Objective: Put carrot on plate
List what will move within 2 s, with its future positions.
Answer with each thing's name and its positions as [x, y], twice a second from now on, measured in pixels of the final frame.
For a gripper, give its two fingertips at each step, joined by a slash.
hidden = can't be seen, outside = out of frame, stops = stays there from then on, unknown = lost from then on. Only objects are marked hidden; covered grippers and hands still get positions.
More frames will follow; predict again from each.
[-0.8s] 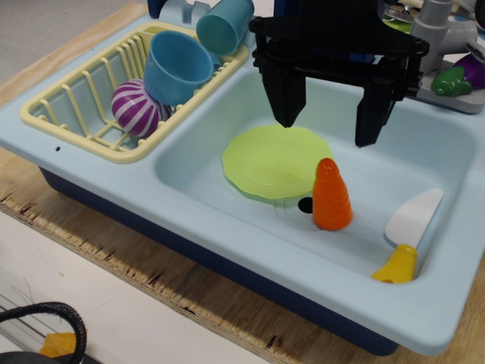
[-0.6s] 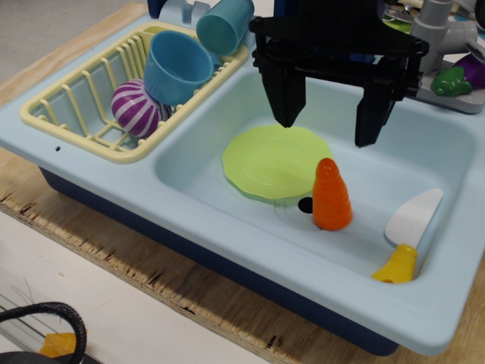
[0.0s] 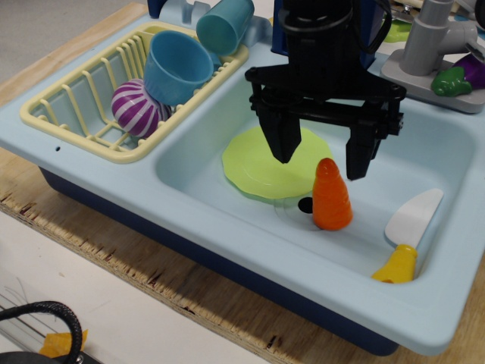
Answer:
orange toy carrot: [331, 197] [331, 197] [333, 200] [331, 166] [305, 137]
black robot gripper: [283, 162]/[355, 179] [295, 193]/[357, 209] [304, 209]/[350, 220] [302, 180]/[342, 190] [277, 150]/[315, 162]

